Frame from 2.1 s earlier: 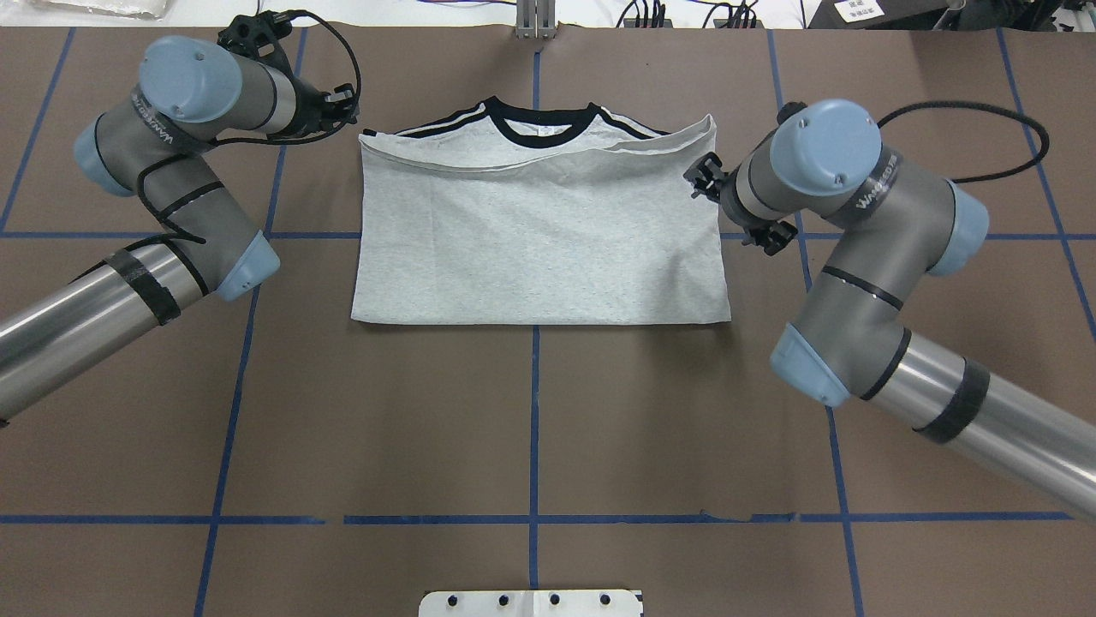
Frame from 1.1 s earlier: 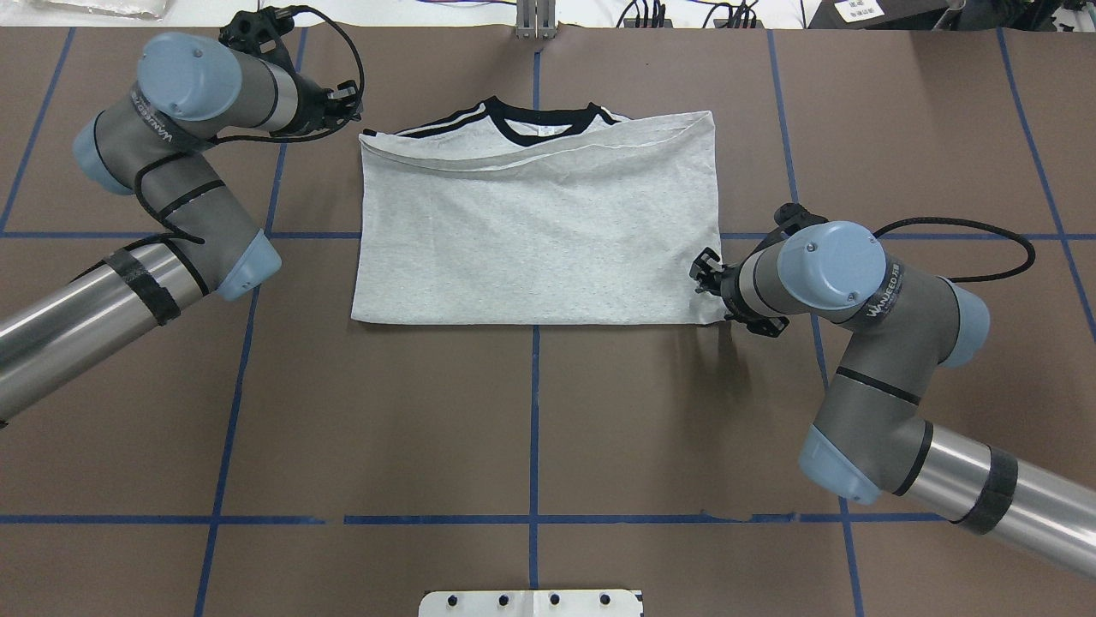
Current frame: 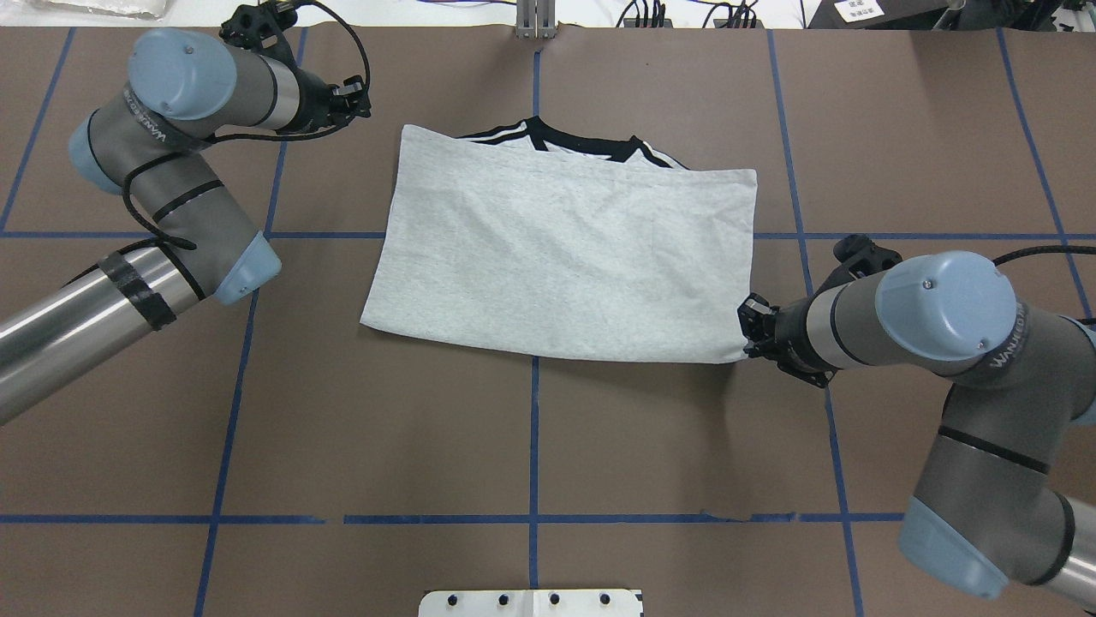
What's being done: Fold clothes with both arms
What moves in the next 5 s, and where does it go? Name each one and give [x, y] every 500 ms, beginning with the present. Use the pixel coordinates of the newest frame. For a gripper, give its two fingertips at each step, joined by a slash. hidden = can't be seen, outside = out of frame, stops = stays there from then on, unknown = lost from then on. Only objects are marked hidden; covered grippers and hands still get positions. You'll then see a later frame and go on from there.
grey T-shirt with black trim: [565, 245] [620, 348] [642, 401] [647, 413] [647, 413] [647, 413] [647, 413] [647, 413] [640, 409] [621, 398] [564, 351]
robot's left gripper: [346, 122]/[368, 113] [366, 162]/[388, 150] [405, 256]/[447, 232] [410, 349]/[462, 307] [415, 397]/[460, 363] [414, 393]/[444, 370] [407, 397]/[434, 376] [407, 409]/[433, 390] [420, 410]/[429, 403] [396, 347]/[396, 347] [383, 232]/[383, 231]
robot's right gripper: [750, 350]/[751, 351] [774, 515]/[775, 515] [792, 615]/outside [755, 506]/[815, 552] [717, 333]/[773, 388] [709, 305]/[762, 360] [706, 302]/[759, 358] [699, 299]/[752, 355] [699, 298]/[752, 354] [698, 293]/[750, 349] [695, 289]/[747, 346]

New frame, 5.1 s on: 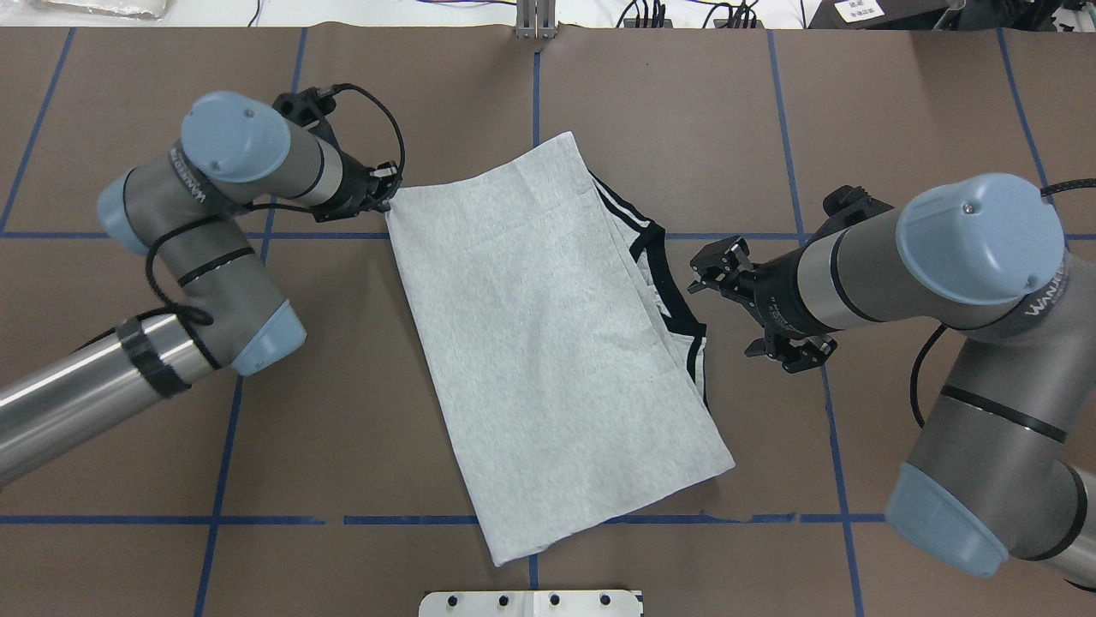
grey T-shirt with black trim: [553, 341] [518, 287] stops
robot's left gripper: [386, 206]/[386, 206] [410, 120]/[411, 120] [395, 125]/[430, 105] [382, 144]/[419, 122] [379, 147]/[417, 125] [377, 148]/[416, 126] [371, 151]/[410, 128] stops
robot's right gripper: [695, 289]/[747, 346] [692, 290]/[745, 347] [645, 309]/[696, 361] [605, 356]/[655, 402] [594, 366]/[642, 409] [599, 380]/[633, 411] [601, 386]/[622, 407] [607, 395]/[609, 397] [607, 394]/[608, 395] [608, 393]/[611, 397] [591, 387]/[623, 418]

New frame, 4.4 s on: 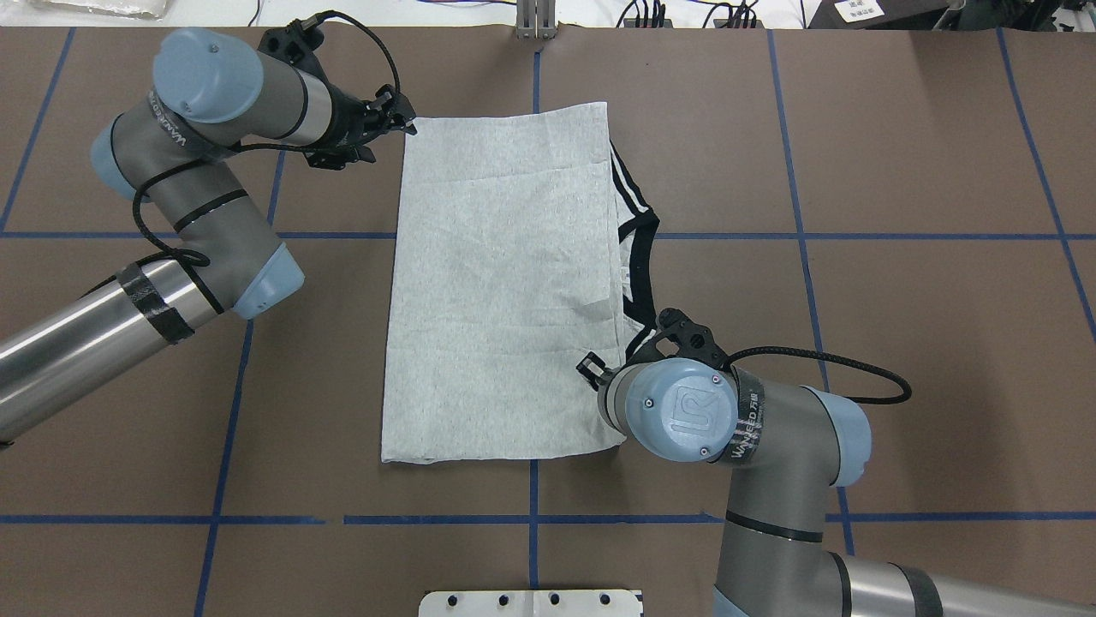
robot's left gripper: [374, 156]/[412, 130] [374, 156]/[412, 131] [375, 157]/[412, 131] [375, 157]/[412, 131] [375, 157]/[412, 131] [375, 157]/[412, 130] [377, 157]/[414, 130] [381, 177]/[417, 148] [397, 305]/[432, 273] [374, 420]/[412, 385] [375, 455]/[414, 421]
robot's right gripper: [609, 394]/[611, 396] [595, 387]/[620, 409] [583, 394]/[625, 432] [576, 395]/[614, 430] [580, 399]/[611, 427] [594, 413]/[596, 415] [593, 406]/[596, 408] [599, 401]/[601, 403] stops

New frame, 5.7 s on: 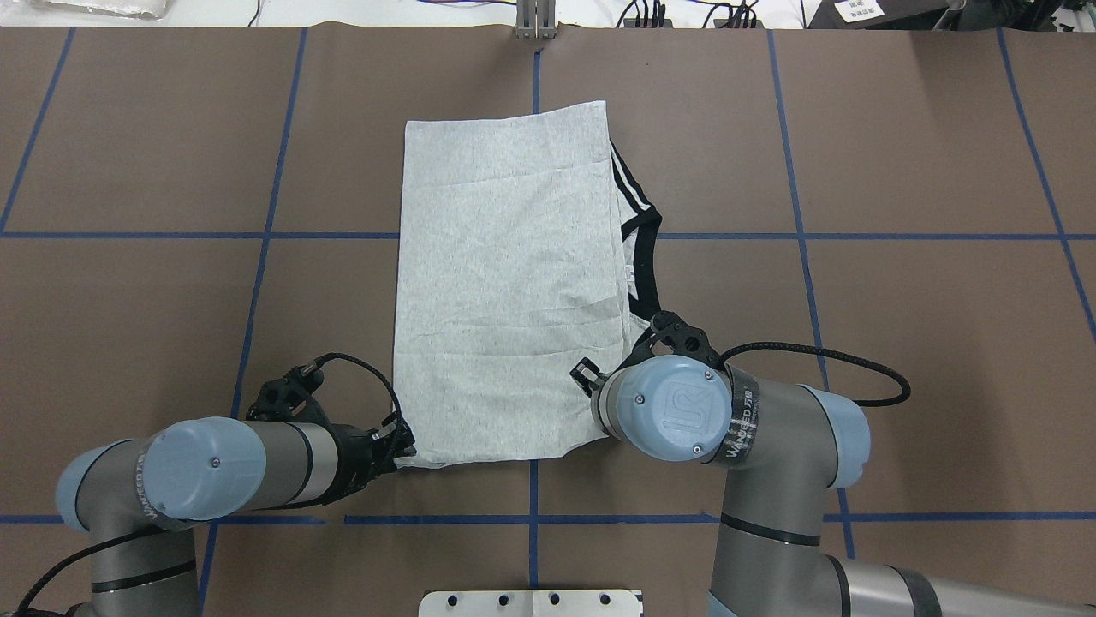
grey T-shirt with black trim: [517, 284] [518, 284] [521, 259] [524, 227] [525, 208] [528, 198] [530, 189] [532, 181] stops
robot's left gripper: [394, 463]/[414, 445] [408, 456]/[409, 455] [416, 367]/[417, 366] [408, 232]/[409, 231] [405, 164]/[406, 163] [412, 127]/[413, 126] [398, 99]/[404, 94] [366, 86]/[396, 66] [365, 73]/[395, 57] [451, 117]/[455, 116] [547, 151]/[547, 151]
robot's right gripper: [604, 403]/[606, 405] [604, 402]/[606, 405] [609, 357]/[612, 360] [614, 252]/[616, 254] [593, 163]/[595, 165] [589, 126]/[591, 128] [594, 99]/[601, 104] [620, 39]/[666, 65] [647, 42]/[701, 68] [659, 56]/[712, 82] [679, 59]/[733, 84]

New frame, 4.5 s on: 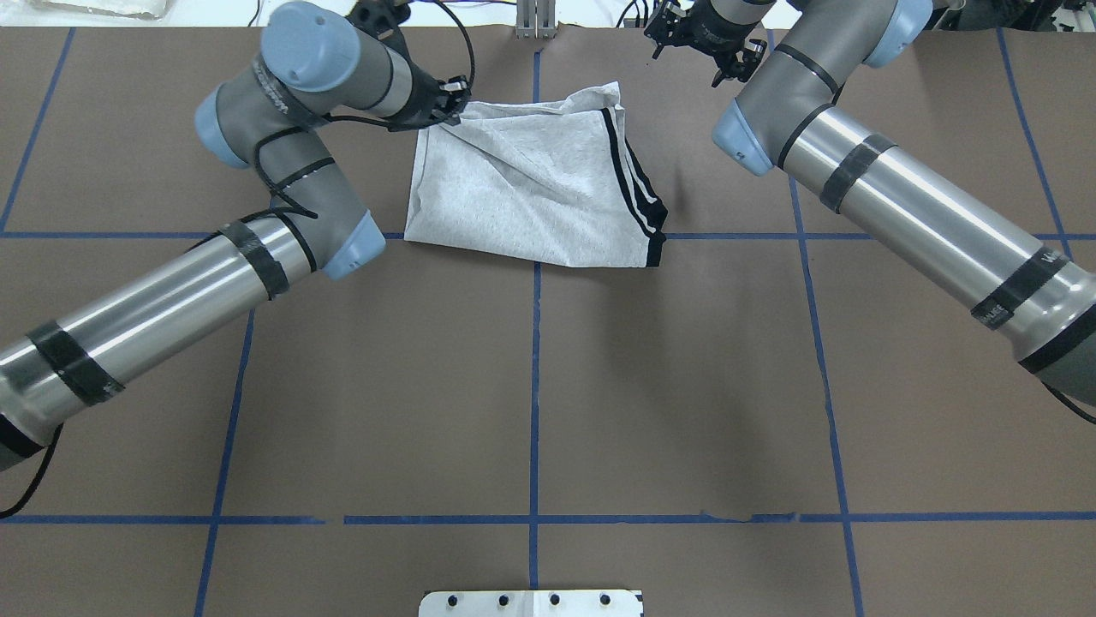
grey T-shirt with black trim: [533, 180] [533, 180] [533, 180] [533, 180] [533, 180] [533, 180] [533, 180] [534, 178] [548, 166] [575, 144] [575, 144]
robot's left gripper: [459, 121]/[461, 120] [551, 151]/[551, 151] [554, 140]/[554, 140] [504, 82]/[504, 82] [480, 38]/[480, 38] [460, 6]/[460, 6] [379, 31]/[379, 31] [333, 48]/[333, 48] [325, 54]/[325, 54] [316, 63]/[319, 61] [306, 73]/[312, 71]
robot's right gripper: [660, 56]/[714, 82] [680, 59]/[734, 85] [694, 68]/[747, 93] [710, 99]/[762, 122] [696, 95]/[749, 120] [624, 112]/[678, 139] [584, 140]/[599, 147] [574, 136]/[574, 136] [621, 109]/[621, 109] [653, 63]/[653, 63] [703, 47]/[703, 47]

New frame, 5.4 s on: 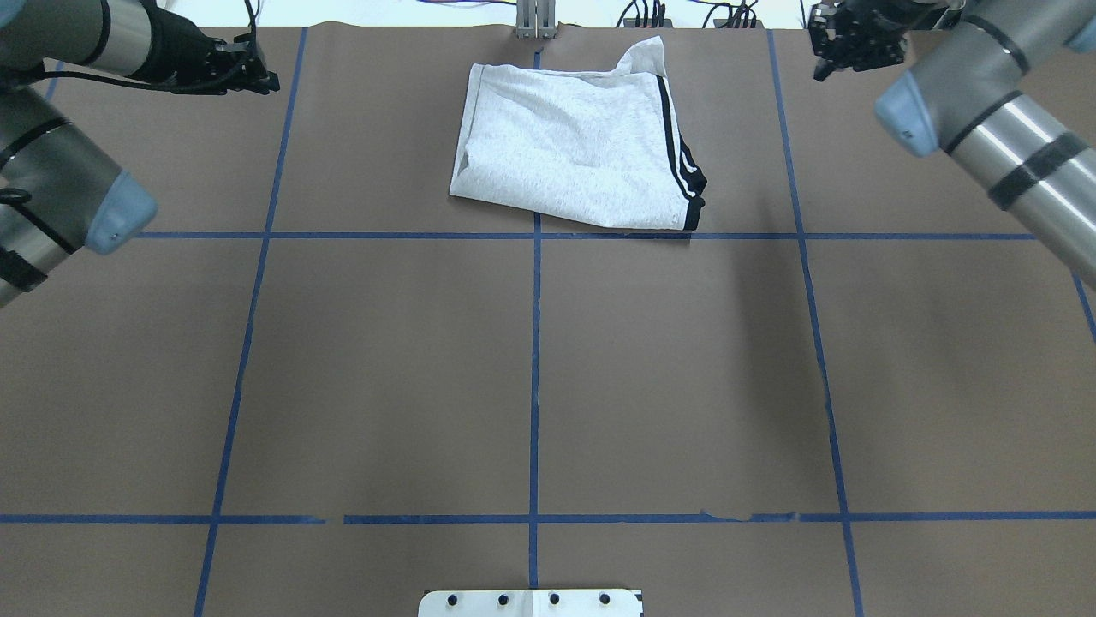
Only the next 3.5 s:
robot's left gripper: [266, 91]/[276, 88] [159, 135]/[171, 137] outside outside outside outside outside outside
robot's right gripper: [821, 76]/[821, 77] [968, 103]/[1008, 110] [1087, 198]/outside outside outside outside stops

